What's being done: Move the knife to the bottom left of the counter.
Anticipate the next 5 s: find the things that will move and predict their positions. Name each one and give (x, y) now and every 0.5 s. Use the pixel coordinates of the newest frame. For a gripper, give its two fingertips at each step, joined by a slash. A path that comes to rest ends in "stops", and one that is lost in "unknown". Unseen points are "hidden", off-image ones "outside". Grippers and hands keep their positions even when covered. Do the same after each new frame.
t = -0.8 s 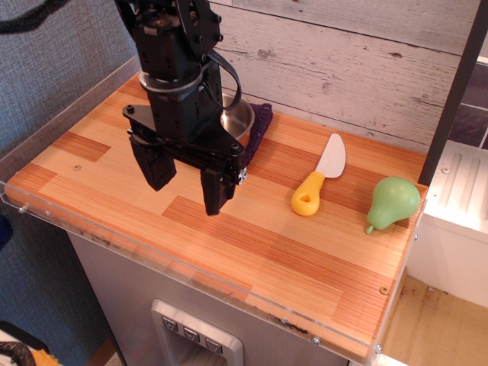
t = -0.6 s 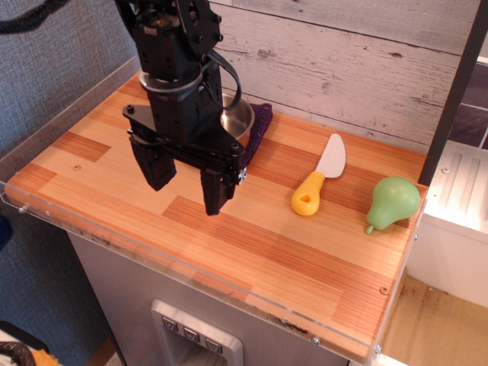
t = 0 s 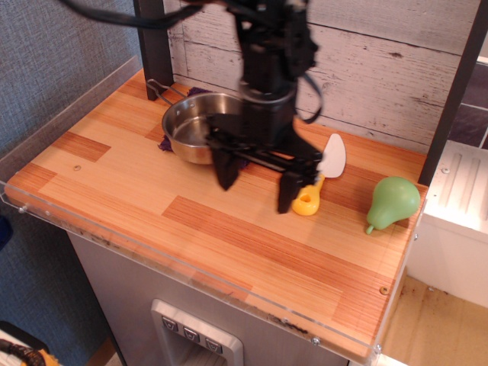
toy knife with yellow handle: (319, 175) (318, 175) (317, 174) (317, 170) (325, 151) (263, 143) (155, 141) (72, 145) (89, 159) (93, 163) (91, 162)
black robot gripper: (226, 189)/(283, 212) (265, 180)/(319, 200) (270, 194)/(317, 210) (274, 202)/(315, 215) (274, 187)/(313, 201) (208, 177)/(243, 192) (97, 171)/(128, 184) (15, 169)/(41, 182) (37, 184)/(63, 196) (34, 178)/(71, 194) (37, 153)/(85, 173)

